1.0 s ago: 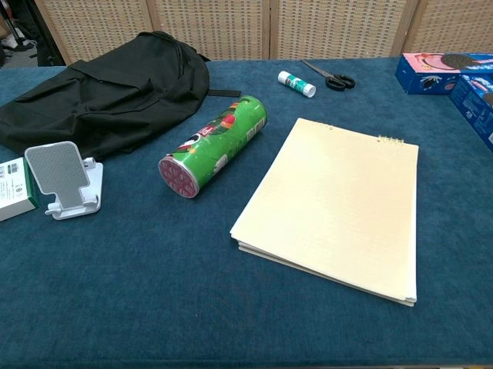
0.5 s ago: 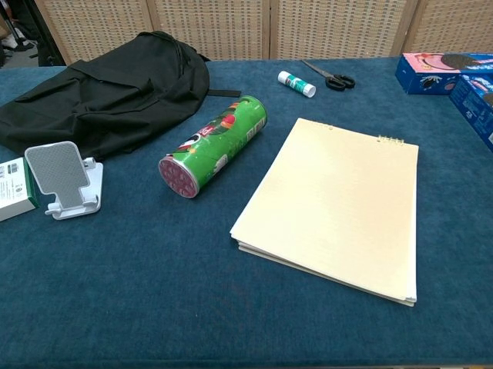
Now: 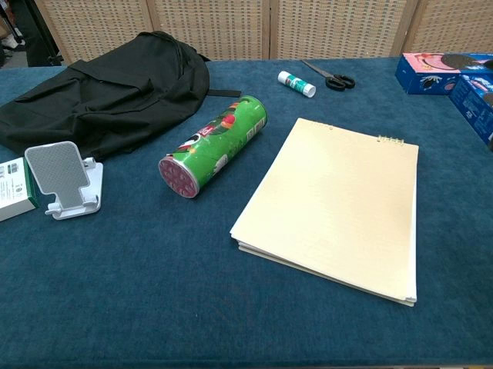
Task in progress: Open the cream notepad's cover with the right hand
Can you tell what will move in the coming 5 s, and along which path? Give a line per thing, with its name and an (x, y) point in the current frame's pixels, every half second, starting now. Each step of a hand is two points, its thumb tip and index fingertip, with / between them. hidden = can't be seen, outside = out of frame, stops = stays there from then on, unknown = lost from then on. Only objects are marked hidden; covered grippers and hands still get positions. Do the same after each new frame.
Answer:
cream spiral notepad: (343, 204) (343, 204) (343, 204) (343, 204) (340, 202) (337, 199) (335, 197) (334, 197) (332, 211) (330, 230) (325, 245)
black and silver robot hand: outside (443, 288)/(404, 240) (430, 293)/(392, 250) (419, 302)/(383, 263) (406, 301)/(373, 262) (396, 290)/(367, 254) (381, 269)/(359, 246) (374, 255)/(362, 243) (369, 260)/(360, 252) (360, 278)/(349, 271) (346, 301)/(334, 295)

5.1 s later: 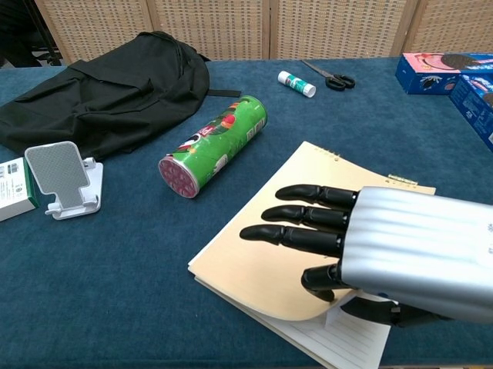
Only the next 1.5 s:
cream spiral notepad: (324, 248) (317, 249) (324, 201) (341, 183)
black and silver robot hand: (344, 306)/(331, 300) (320, 224)/(300, 210) (379, 76)/(373, 50) outside

